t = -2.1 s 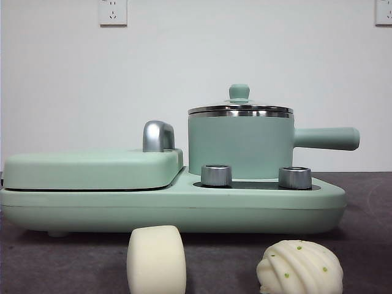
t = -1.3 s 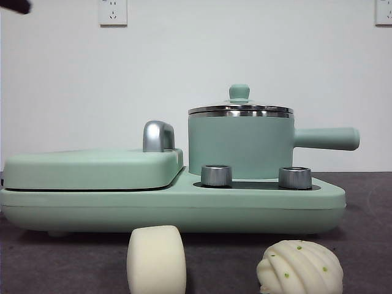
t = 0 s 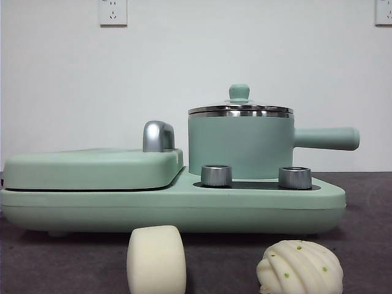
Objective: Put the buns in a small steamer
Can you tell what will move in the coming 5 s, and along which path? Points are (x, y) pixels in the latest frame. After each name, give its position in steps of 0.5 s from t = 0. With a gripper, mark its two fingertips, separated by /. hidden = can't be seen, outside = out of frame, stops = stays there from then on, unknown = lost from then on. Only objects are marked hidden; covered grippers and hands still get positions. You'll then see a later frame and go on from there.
glass lid with green knob: (241, 102) (241, 102) (241, 102) (241, 102) (241, 102) (241, 102) (240, 101) (222, 86) (163, 65) (117, 63) (109, 64)
plain white steamed bun: (156, 262) (156, 262) (156, 262) (156, 262) (156, 262) (156, 262) (156, 262) (156, 262) (156, 262) (159, 247) (165, 213)
left gripper: outside (98, 7)/(121, 0) (151, 39)/(183, 1) (194, 58)/(230, 30) (217, 86)/(250, 70) (226, 98)/(251, 91) (229, 97)/(249, 95) (212, 81)/(230, 79) (156, 57)/(172, 56) (111, 57)/(127, 55) (102, 57)/(118, 56)
right gripper: outside outside outside outside outside outside outside outside outside (138, 116)/(219, 151) (139, 203)/(194, 196)

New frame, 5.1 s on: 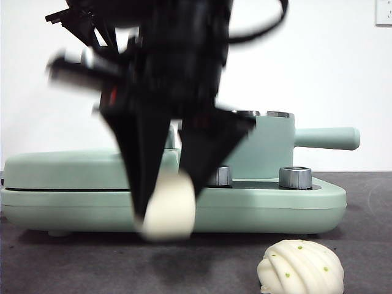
glass lid with green knob: (107, 64) (107, 64) (107, 64) (108, 64) (109, 64) (117, 63) (125, 62) stops
plain white steamed bun: (166, 206) (217, 71) hidden hidden hidden hidden hidden hidden hidden hidden hidden
twisted bun with green flecks: (300, 269) (300, 269) (300, 269) (300, 269) (300, 269) (300, 269) (300, 269) (302, 269) (286, 178) (259, 80) (257, 119)
left gripper: (100, 57)/(116, 56) (100, 58)/(116, 56) (101, 58)/(117, 56) (101, 58)/(117, 56) (102, 57)/(118, 56) (110, 56)/(126, 55) (118, 55)/(134, 54) stops
right gripper: (140, 221)/(189, 205) (204, 80)/(231, 77) (210, 127)/(238, 128) (203, 111)/(246, 120) (229, 35)/(279, 48) (285, 0)/(340, 3) outside (281, 260)/(336, 248) (272, 182)/(312, 172) (244, 76)/(278, 77) (238, 120)/(271, 120)

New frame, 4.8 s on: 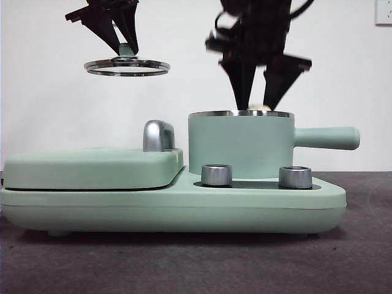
glass lid with green knob: (127, 62) (127, 62) (131, 61) (166, 57) (206, 50) (227, 59) (236, 77) (241, 93) (242, 101) stops
left gripper: (120, 55)/(136, 54) (120, 55)/(136, 54) (124, 55)/(140, 53) (157, 48)/(174, 45) (193, 39)/(213, 36) (213, 46)/(236, 43) (223, 66)/(244, 63) (230, 86)/(250, 83) (231, 97)/(250, 94) (230, 99)/(250, 97) (215, 104)/(259, 90)
right gripper: (243, 117)/(267, 116) (232, 123)/(276, 124) (242, 23)/(288, 37) outside outside outside outside outside outside outside outside

